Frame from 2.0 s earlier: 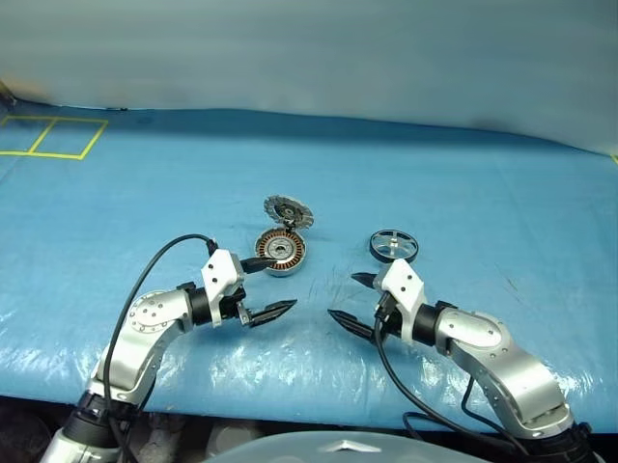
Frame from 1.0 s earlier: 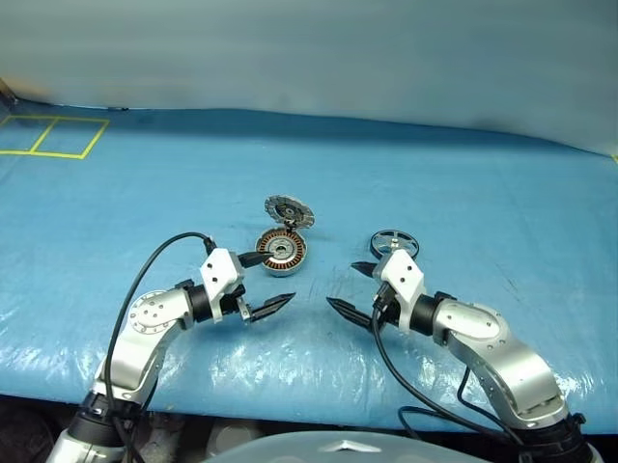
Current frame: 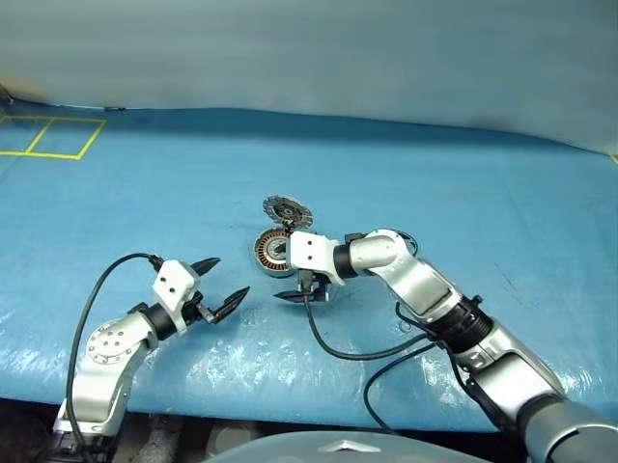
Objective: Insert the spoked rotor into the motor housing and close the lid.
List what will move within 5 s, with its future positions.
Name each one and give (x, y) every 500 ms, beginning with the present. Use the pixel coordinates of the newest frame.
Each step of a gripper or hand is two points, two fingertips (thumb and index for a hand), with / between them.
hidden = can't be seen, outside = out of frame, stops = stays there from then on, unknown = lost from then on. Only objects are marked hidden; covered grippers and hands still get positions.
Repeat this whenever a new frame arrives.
round motor housing with copper coils: (280, 252) (280, 252) (279, 252) (285, 257) (303, 273) (324, 294) (331, 297) stops
round silver motor lid: (289, 211) (289, 211) (288, 212) (291, 216) (308, 232) (335, 255) stops
left gripper: (220, 258)/(250, 287) (218, 259)/(249, 287) (227, 259)/(256, 287) (232, 258)/(262, 286) (241, 259)/(271, 288) (251, 257)/(278, 288) (259, 256)/(284, 289) (275, 263)/(297, 302) (288, 270)/(308, 311) (281, 274)/(299, 313) (274, 279)/(291, 316)
right gripper: (275, 249)/(273, 295) (273, 250)/(274, 293) (277, 244)/(281, 284) (284, 253)/(294, 287) (303, 269)/(315, 296) (326, 289)/(336, 317) (339, 285)/(341, 333) (415, 267)/(386, 293) (432, 305)/(400, 322) (422, 315)/(402, 328) (413, 325)/(405, 334)

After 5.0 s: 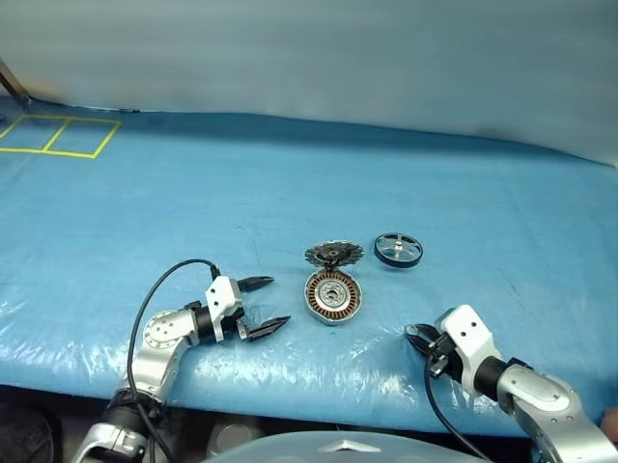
small metal ring: (411, 330) (384, 295) (335, 294) (327, 293) stops
left gripper: (274, 279)/(291, 316) (270, 274)/(287, 312) (280, 267)/(297, 310) (276, 271)/(293, 313) stops
right gripper: (413, 325)/(405, 334) (387, 290)/(378, 300) (339, 287)/(332, 301) (329, 287)/(323, 299) (331, 286)/(325, 298) (333, 285)/(326, 297) (328, 281)/(322, 295) (327, 271)/(319, 288) (325, 271)/(321, 284) (323, 287)/(323, 291) (320, 286)/(322, 291)

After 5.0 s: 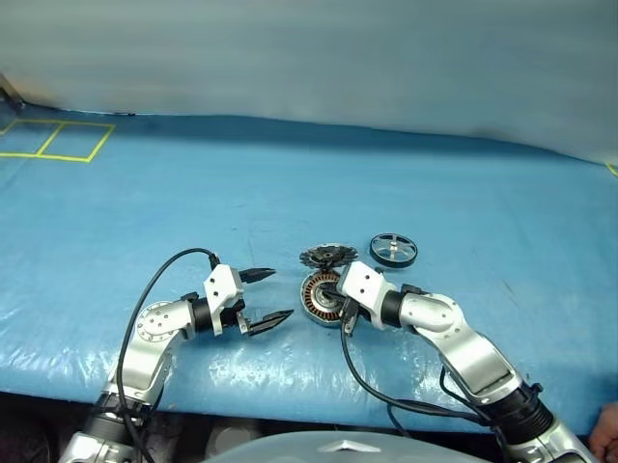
spoked rotor with black rim: (394, 249) (394, 249) (394, 249) (394, 249) (394, 249) (394, 249) (394, 250) (402, 283) (410, 316) (419, 316) (414, 313)
left gripper: (276, 271)/(294, 311) (275, 273)/(293, 313) (276, 272)/(294, 311) (276, 272)/(294, 312) (280, 270)/(297, 310) (283, 271)/(299, 311) (280, 275)/(298, 314) (281, 273)/(299, 313) (282, 271)/(299, 312) (282, 280)/(299, 319) (288, 283)/(304, 324)
right gripper: (320, 286)/(322, 291) (322, 294)/(321, 298) (326, 280)/(324, 284) (332, 264)/(330, 268) (398, 236)/(396, 240) (402, 210)/(388, 239) (401, 213)/(391, 243) (396, 219)/(387, 248) (391, 225)/(382, 254) (418, 278)/(417, 313) (420, 287)/(422, 326)
human hand: (595, 456)/(609, 459) (595, 457)/(609, 459) (596, 458)/(610, 460) (597, 458)/(610, 460) outside (510, 320)/(508, 303) (417, 258)/(408, 234) (442, 301)/(435, 275) (466, 344)/(463, 316) outside outside

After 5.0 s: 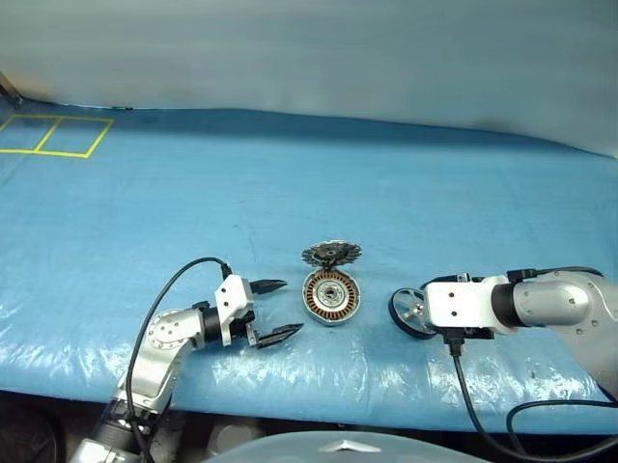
spoked rotor with black rim: (414, 313) (414, 315) (413, 315) (412, 318) (413, 320) (392, 303) (351, 295) (340, 293) (333, 290) stops
left gripper: (288, 283)/(304, 324) (286, 286)/(302, 327) (284, 291)/(301, 333) (285, 291)/(301, 333) (295, 296)/(310, 344) (295, 297)/(312, 345) (295, 293)/(311, 342) (294, 294)/(309, 342) (292, 295)/(308, 342) (292, 292)/(307, 340) (289, 290)/(306, 337)
right gripper: (420, 287)/(422, 326) (412, 278)/(418, 316) (410, 289)/(425, 327) (408, 300)/(422, 338) (411, 309)/(417, 330) (394, 289)/(396, 314) (355, 282)/(355, 306) (343, 282)/(343, 304) (343, 271)/(343, 304) (331, 264)/(331, 298) (320, 283)/(319, 287)

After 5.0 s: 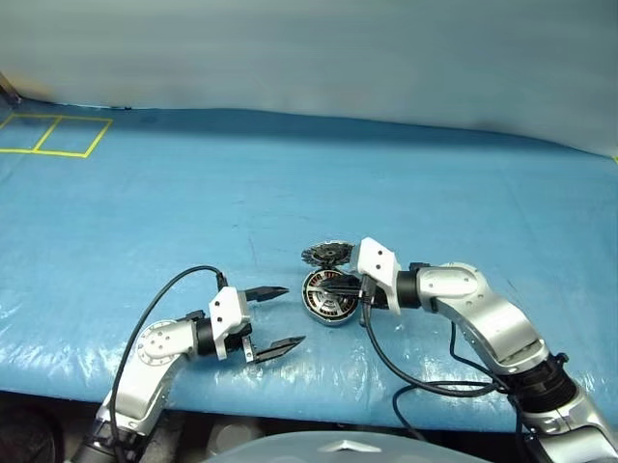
round silver motor lid: (331, 255) (331, 255) (331, 255) (331, 255) (332, 268) (334, 289) (334, 294) (333, 293) (331, 293) stops
left gripper: (289, 290)/(306, 337) (284, 259)/(304, 301) (271, 210)/(298, 232) (327, 219)/(332, 225) (345, 261)/(346, 265) (346, 310)/(347, 313) (339, 277)/(340, 281) (309, 282)/(309, 285) (300, 283)/(300, 286) stops
right gripper: (320, 283)/(319, 287) (319, 287)/(319, 292) (327, 293)/(326, 297) (374, 314)/(373, 317) (389, 304)/(388, 307) (394, 285)/(392, 288) (367, 264)/(365, 267) (350, 262)/(330, 292) (341, 268)/(321, 302) (335, 271)/(317, 303) (329, 274)/(313, 303)

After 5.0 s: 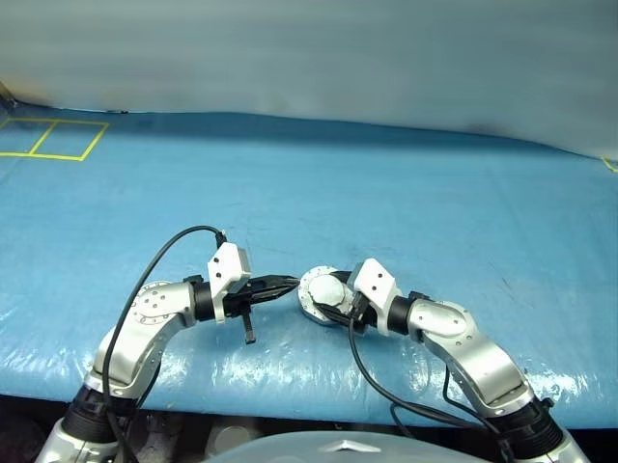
round motor housing with copper coils: (327, 297) (327, 297) (329, 297) (329, 297) (326, 297) (323, 296) (323, 295) (319, 264) (310, 238) (305, 240) (302, 242)
round silver motor lid: (326, 292) (327, 292) (328, 293) (328, 293) (325, 293) (323, 293) (323, 292) (319, 260) (310, 234) (305, 237) (302, 238)
left gripper: (299, 280)/(299, 283) (301, 287)/(301, 289) (307, 292)/(307, 295) (306, 293)/(306, 296) (304, 294)/(304, 297) (301, 291)/(301, 294) (295, 290)/(295, 293) (286, 260)/(289, 266) (276, 230)/(281, 238) (295, 228)/(295, 241) (311, 227)/(306, 242)
right gripper: (329, 274)/(313, 303) (330, 274)/(315, 304) (331, 274)/(315, 304) (341, 276)/(331, 301) (351, 280)/(354, 293) (327, 290)/(333, 305) (321, 292)/(326, 306) (319, 259)/(323, 276) (312, 232)/(315, 252) (309, 236)/(311, 255) (307, 239)/(309, 258)

